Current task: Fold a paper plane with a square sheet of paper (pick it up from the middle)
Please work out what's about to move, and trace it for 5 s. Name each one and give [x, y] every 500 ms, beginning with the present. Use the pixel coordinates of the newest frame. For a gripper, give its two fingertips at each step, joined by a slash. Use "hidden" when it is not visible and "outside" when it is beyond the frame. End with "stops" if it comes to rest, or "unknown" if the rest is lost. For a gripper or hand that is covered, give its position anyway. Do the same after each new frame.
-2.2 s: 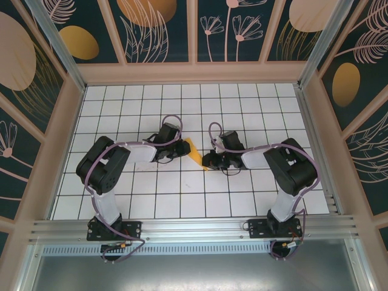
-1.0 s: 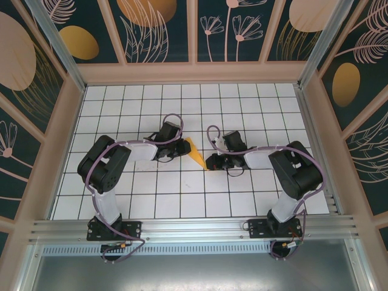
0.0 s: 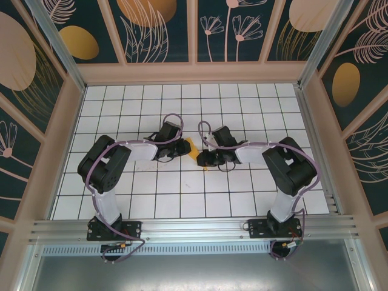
robot's left gripper: [184, 150]/[189, 149] [184, 150]/[189, 149] [184, 150]/[188, 149] [184, 150]/[189, 149] [184, 150]/[189, 149] [184, 150]/[189, 149] [185, 150]/[189, 148] [185, 149]/[189, 148] [182, 144]/[188, 143] stops
robot's right gripper: [197, 163]/[199, 163] [199, 164]/[201, 164] [202, 166]/[204, 166] [205, 167]/[207, 167] [203, 168]/[205, 168] [206, 170]/[207, 170] [204, 161]/[207, 161] [196, 158]/[198, 158] [199, 158]/[200, 158] stops

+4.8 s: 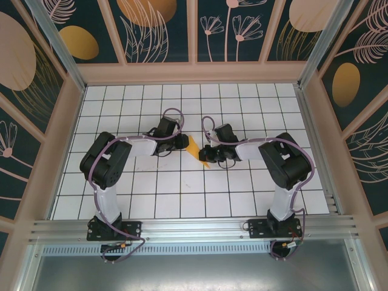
orange paper plane: [195, 150] [185, 146] [180, 145] [180, 145] [178, 145] [179, 146] [182, 149] [186, 151] [188, 152] stops
robot's left gripper: [180, 142]/[186, 141] [172, 139]/[177, 138] [168, 134]/[174, 133] [169, 135]/[175, 134] [159, 130]/[168, 126] [152, 135]/[162, 130] [153, 140]/[163, 134] [169, 141]/[176, 138] [180, 147]/[183, 146] stops
robot's right gripper: [199, 158]/[200, 158] [200, 158]/[201, 158] [204, 157]/[205, 157] [180, 153]/[184, 152] [175, 155]/[182, 150] [178, 156]/[181, 153] [186, 154]/[187, 154] [189, 158]/[190, 158] [192, 158]/[193, 158] [193, 159]/[193, 159] [193, 155]/[196, 156]

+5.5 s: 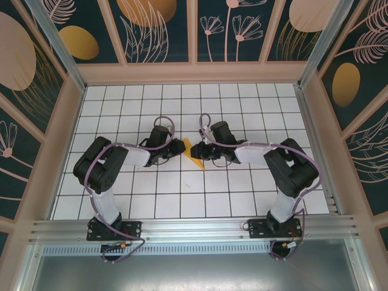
robot's left gripper: [182, 148]/[184, 147] [182, 147]/[186, 145] [187, 147]/[190, 146] [185, 150]/[187, 149] [184, 149]/[187, 148] [179, 145]/[182, 143] [172, 138]/[175, 136] [164, 134]/[169, 132] [166, 139]/[179, 136] [180, 149]/[188, 145] [182, 155]/[183, 154]
robot's right gripper: [190, 154]/[192, 154] [193, 157]/[194, 158] [194, 159]/[195, 159] [192, 160]/[193, 160] [193, 163]/[194, 163] [194, 164]/[195, 164] [194, 164]/[195, 164] [193, 162]/[196, 163] [205, 138]/[216, 139] [216, 142]/[230, 146] [217, 142]/[230, 146]

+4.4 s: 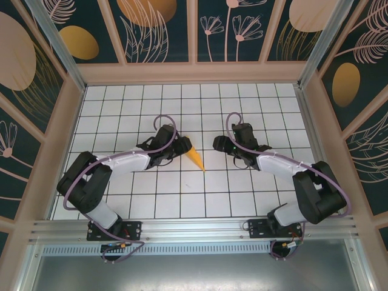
orange paper plane: [190, 152] [191, 151] [194, 150] [203, 148] [196, 155] [193, 155] [193, 155] [194, 155] [195, 155] [192, 153] [193, 148]
robot's left gripper: [178, 148]/[188, 144] [182, 153]/[185, 151] [189, 147]/[189, 147] [194, 149]/[195, 149] [187, 157]/[188, 156] [185, 158]/[186, 158] [185, 158]/[186, 158] [185, 158]/[186, 158] [181, 158]/[185, 157] [165, 157]/[174, 152] [159, 158]/[173, 151]
robot's right gripper: [217, 142]/[229, 146] [217, 142]/[230, 146] [219, 139]/[232, 143] [222, 139]/[234, 144] [208, 153]/[217, 154] [197, 160]/[205, 159] [195, 162]/[202, 162] [195, 164]/[201, 163] [198, 163]/[200, 163] [196, 163]/[199, 162] [197, 158]/[198, 158]

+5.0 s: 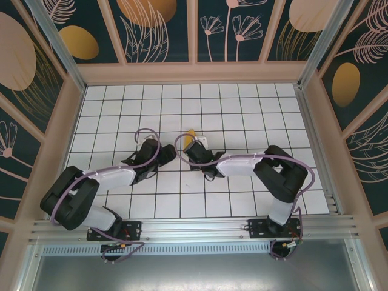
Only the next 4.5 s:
orange paper plane: [193, 148] [199, 124] [195, 122] stops
robot's left gripper: [159, 158]/[172, 151] [142, 154]/[160, 145] [142, 155]/[160, 147] [141, 155]/[160, 147] [130, 140]/[151, 132] [97, 143]/[118, 132] [99, 141]/[120, 135] [104, 135]/[125, 131] [100, 134]/[122, 129] [100, 134]/[122, 129]
robot's right gripper: [197, 157]/[199, 156] [201, 128]/[203, 128] [198, 130]/[200, 130] [194, 129]/[200, 129] [207, 97]/[229, 99] [273, 122]/[293, 132] [272, 130]/[292, 138] [264, 129]/[284, 133] stops

